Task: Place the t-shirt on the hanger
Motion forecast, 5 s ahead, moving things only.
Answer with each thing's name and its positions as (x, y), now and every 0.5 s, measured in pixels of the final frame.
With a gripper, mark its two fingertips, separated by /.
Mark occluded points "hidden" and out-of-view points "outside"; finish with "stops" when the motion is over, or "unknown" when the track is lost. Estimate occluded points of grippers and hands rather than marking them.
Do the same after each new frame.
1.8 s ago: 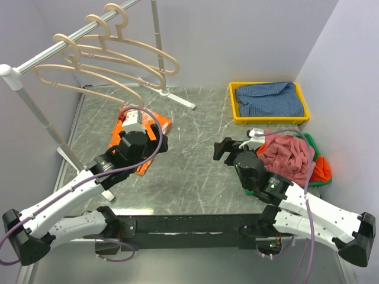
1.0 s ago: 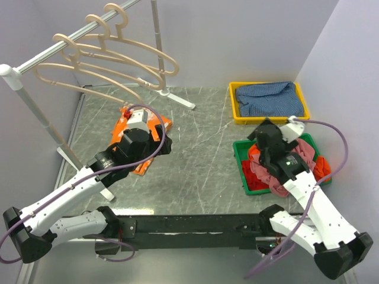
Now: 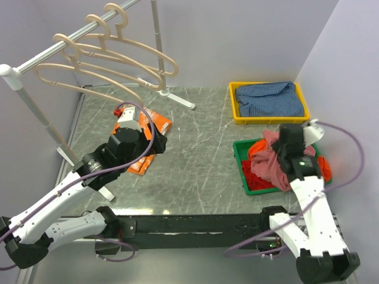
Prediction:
pink t-shirt: (282, 159) (236, 149) (189, 140) (184, 148) (180, 157) (181, 155) (182, 153) (184, 151) (185, 151) (185, 150) (185, 129)
robot's left gripper: (144, 140)/(165, 138) (139, 133)/(161, 130) (138, 132)/(159, 128) (147, 170)/(159, 168) (150, 180)/(164, 177) (151, 181)/(165, 177) (155, 180)/(166, 177) (159, 158)/(172, 154) (159, 148)/(170, 143) (170, 155)/(175, 153) (158, 143)/(158, 143)
robot's right gripper: (281, 143)/(281, 143) (274, 86)/(274, 86) (203, 98)/(219, 103) (193, 168)/(207, 167) (173, 173)/(189, 169) (177, 178)/(192, 174) (190, 126)/(190, 126) (191, 122)/(191, 122) (192, 122)/(192, 122) (198, 120)/(198, 120) (207, 102)/(207, 102)

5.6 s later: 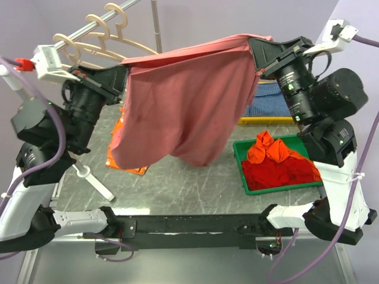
pink t-shirt: (184, 98) (170, 104) (173, 119) (179, 164) stops
beige plastic hanger: (85, 76) (85, 76) (85, 76) (85, 76) (85, 76) (85, 76) (85, 76) (75, 72) (78, 75) (85, 73) (81, 73)
robot's left gripper: (125, 63)/(125, 63) (124, 96)/(124, 96) (124, 79)/(124, 79) (153, 178)/(154, 178) (151, 158)/(160, 158) (109, 107)/(121, 98) (91, 93)/(103, 79) (100, 87)/(108, 78) (105, 79)/(106, 77) (98, 82)/(106, 71) (107, 76)/(112, 66)
robot's right gripper: (252, 37)/(252, 37) (209, 76)/(209, 76) (239, 64)/(239, 64) (217, 159)/(220, 160) (219, 145)/(226, 147) (225, 135)/(232, 138) (224, 136)/(232, 140) (223, 135)/(232, 138) stops

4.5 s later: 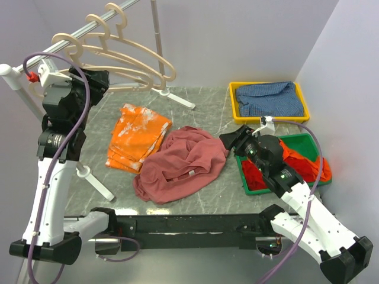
beige plastic hanger: (85, 73) (82, 73) (78, 65) (75, 70) (99, 102) (141, 141) (165, 176) (172, 186) (173, 190) (173, 192) (177, 187)
robot's left gripper: (98, 82)/(106, 71) (107, 76)/(112, 66) (108, 68)/(109, 65) (108, 75)/(108, 73) (126, 110)/(127, 108) (154, 159)/(155, 159) (164, 197)/(164, 197) (165, 213)/(164, 212) (165, 214)/(165, 214) (164, 218)/(164, 218) (167, 214)/(168, 214)
robot's right gripper: (221, 135)/(231, 139) (221, 134)/(231, 138) (221, 134)/(231, 138) (221, 135)/(231, 138) (218, 138)/(230, 141) (202, 159)/(215, 158) (207, 174)/(219, 174) (205, 164)/(210, 164) (211, 160)/(211, 160) stops

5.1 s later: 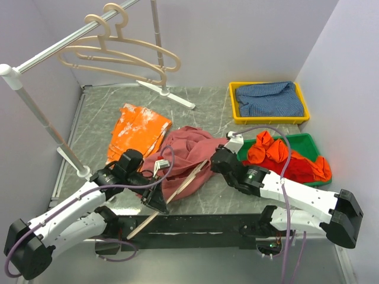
beige plastic hanger: (177, 186) (182, 178) (189, 166) (194, 161) (197, 158) (198, 161) (197, 162) (195, 163) (194, 162) (198, 164) (198, 164)
robot's left gripper: (168, 213)/(169, 213) (178, 200)/(178, 201) (188, 186)/(188, 186) (194, 181)/(194, 181) (198, 176)/(198, 175) (198, 175)/(198, 174) (198, 175)/(199, 174) (193, 172)/(195, 170) (179, 172)/(183, 171) (167, 165)/(173, 163) (173, 173)/(182, 173)
robot's right gripper: (213, 158)/(213, 158) (205, 144)/(205, 144) (201, 145)/(201, 145) (204, 147)/(211, 147) (208, 155)/(219, 152) (196, 151)/(207, 144) (192, 149)/(197, 145) (192, 148)/(194, 146) (192, 150)/(194, 148) (196, 152)/(198, 150) (196, 151)/(198, 150)

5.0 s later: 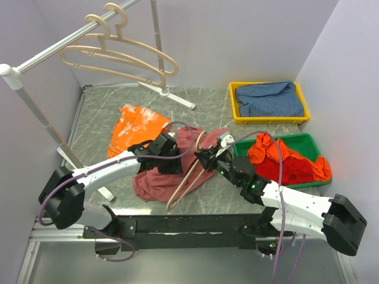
pink t-shirt: (179, 163) (179, 163) (179, 164) (179, 163) (179, 159) (181, 150) (182, 140) (193, 132) (205, 142) (197, 175) (193, 184)
beige plastic hanger: (198, 164) (198, 160) (197, 154) (199, 145) (200, 139) (197, 130) (197, 122) (207, 103) (220, 110) (190, 141) (178, 153)
robot's left gripper: (173, 173)/(182, 173) (177, 175)/(184, 175) (173, 174)/(173, 174) (163, 172)/(163, 172) (160, 164)/(160, 164) (174, 134)/(174, 134) (177, 108)/(180, 107) (147, 79)/(160, 84) (133, 89)/(146, 94) (157, 156)/(164, 158) (158, 162)/(164, 165)
robot's right gripper: (196, 151)/(198, 150) (196, 151)/(199, 150) (199, 144)/(202, 143) (204, 126)/(207, 126) (205, 120)/(208, 119) (196, 113)/(200, 112) (194, 104)/(198, 103) (202, 85)/(206, 83) (214, 85)/(218, 83) (181, 127)/(184, 125) (177, 128)/(179, 126)

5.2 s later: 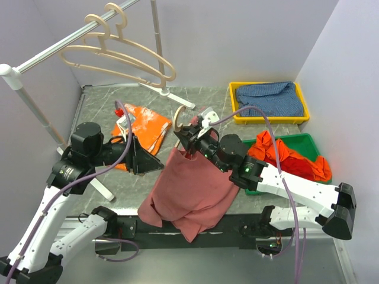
pink t-shirt: (192, 185) (190, 184) (187, 183) (185, 185) (177, 180) (160, 165) (144, 161) (133, 156) (129, 148) (122, 141) (118, 137)
beige plastic hanger: (175, 155) (172, 154) (168, 153) (165, 155) (152, 151) (127, 138) (112, 122) (104, 109) (103, 98) (90, 85) (82, 82)
robot's left gripper: (160, 161)/(164, 165) (165, 170)/(168, 172) (169, 179)/(170, 179) (165, 183)/(166, 183) (158, 183)/(159, 182) (139, 168)/(139, 167) (132, 150)/(132, 149) (129, 126)/(129, 124) (135, 107)/(136, 104) (119, 91)/(120, 87) (109, 85)/(110, 82)
robot's right gripper: (175, 129)/(178, 127) (166, 134)/(169, 131) (163, 135)/(166, 133) (159, 140)/(170, 132) (195, 122)/(213, 118) (184, 125)/(198, 127) (148, 147)/(160, 145) (131, 173)/(140, 169) (123, 168)/(132, 163) (120, 164)/(129, 160) (118, 164)/(128, 160)

